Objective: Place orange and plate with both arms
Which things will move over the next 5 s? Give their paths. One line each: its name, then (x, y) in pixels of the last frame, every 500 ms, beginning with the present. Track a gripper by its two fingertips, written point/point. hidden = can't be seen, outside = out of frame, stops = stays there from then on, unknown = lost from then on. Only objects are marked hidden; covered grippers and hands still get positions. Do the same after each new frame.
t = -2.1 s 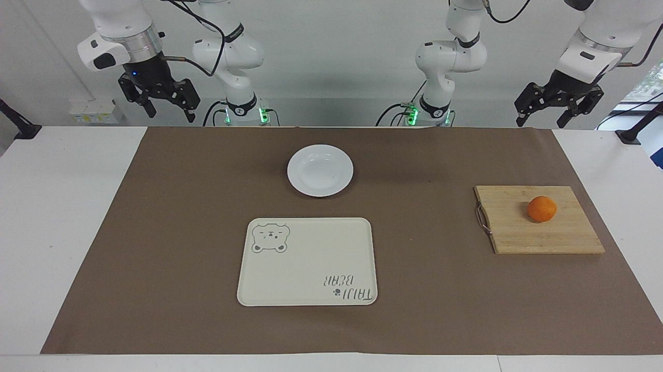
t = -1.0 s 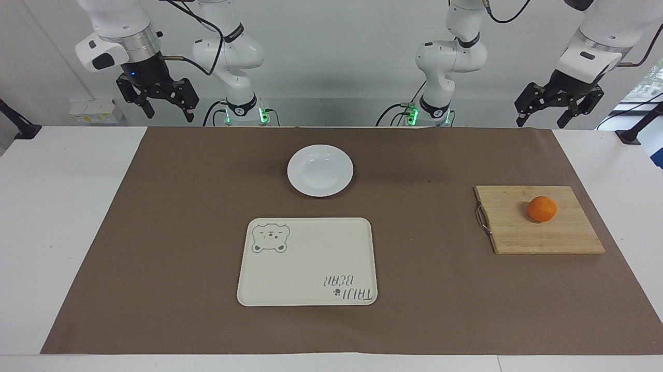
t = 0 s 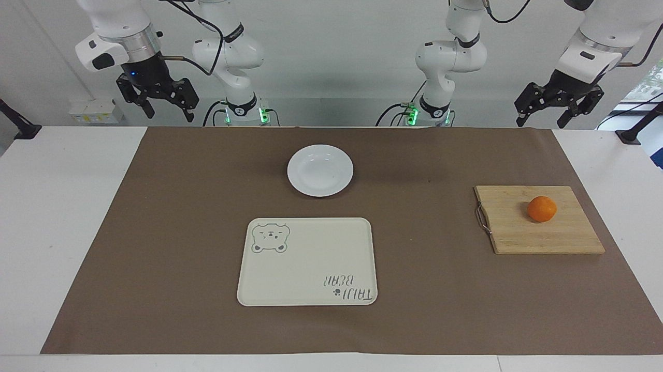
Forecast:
right gripper: (520, 126)/(560, 127) (520, 126)/(560, 127) (520, 126)/(560, 127) (520, 126)/(560, 127) (520, 126)/(560, 127) (522, 127)/(563, 128) (527, 136)/(568, 137) (533, 157)/(572, 158) (541, 179)/(577, 180) (538, 199)/(571, 200) (530, 214)/(561, 216)

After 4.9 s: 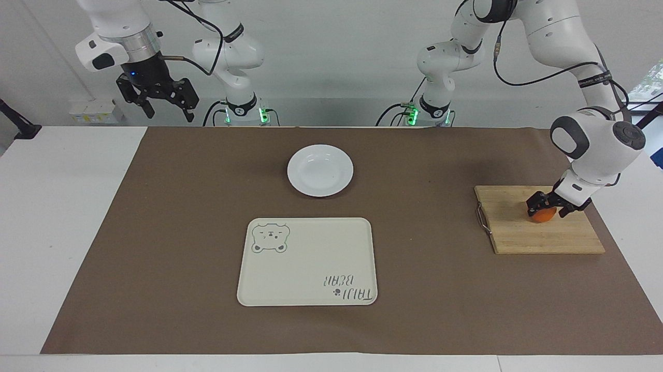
orange: (542, 210) (544, 210) (541, 210) (532, 209) (455, 205) (374, 181) (337, 172) (320, 175) stops
left gripper: (151, 117)/(191, 121) (151, 117)/(191, 121) (151, 117)/(191, 121) (151, 117)/(191, 121) (151, 117)/(191, 121) (151, 117)/(191, 121) (154, 116)/(194, 120) (153, 119)/(194, 120) (171, 131)/(210, 128) (216, 156)/(248, 148) (252, 168)/(277, 157)
right gripper: (530, 215)/(561, 216) (530, 213)/(560, 214) (524, 213)/(556, 212) (514, 212)/(547, 213) (439, 206)/(470, 210) (360, 181)/(386, 185) (324, 172)/(348, 177) (308, 168)/(335, 177) (312, 168)/(339, 177) (368, 182)/(400, 187) (425, 192)/(460, 197)

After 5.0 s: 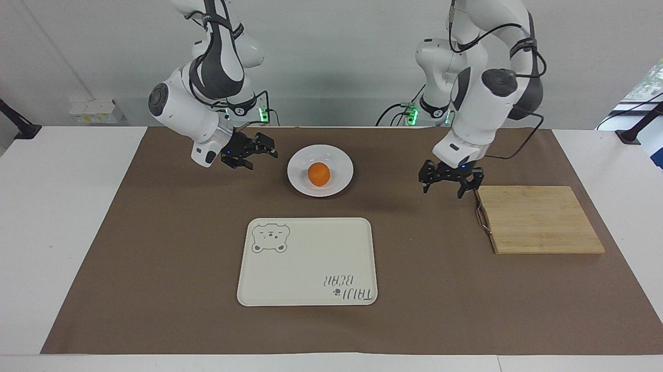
orange: (319, 175) (319, 175) (319, 175) (319, 175) (332, 177) (333, 180) (329, 179) (335, 212) (332, 247) (339, 256) (334, 248)
white plate: (320, 170) (320, 170) (320, 170) (320, 170) (326, 171) (320, 174) (312, 186) (315, 213) (312, 254) (318, 259) (317, 257)
left gripper: (252, 168)/(277, 157) (271, 172)/(292, 160) (287, 178)/(304, 166) (295, 176)/(309, 167) (300, 174)/(303, 171) (294, 178)/(297, 175) (284, 189)/(287, 186) (283, 214)/(286, 211) (279, 250)/(282, 247) (286, 256)/(290, 253) (284, 255)/(289, 251)
right gripper: (425, 192)/(460, 197) (494, 159)/(535, 163) (519, 143)/(561, 147) (519, 141)/(561, 144) (523, 139)/(565, 140) stops

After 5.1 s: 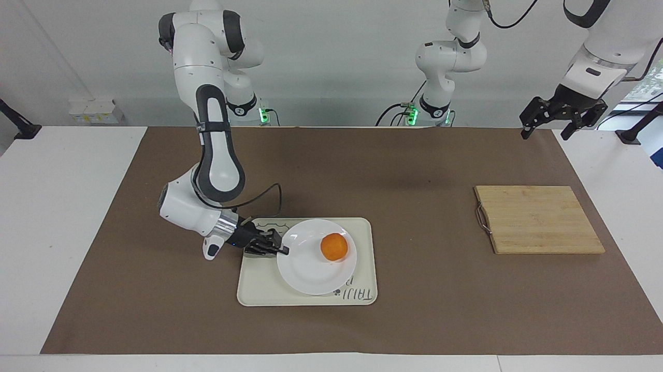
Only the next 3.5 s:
left gripper: (284, 255)/(289, 251) (237, 254)/(263, 244) (184, 229)/(219, 227) (147, 191)/(182, 192) (134, 148)/(172, 150) (131, 118)/(172, 121) (139, 116)/(180, 117) (141, 117)/(182, 118)

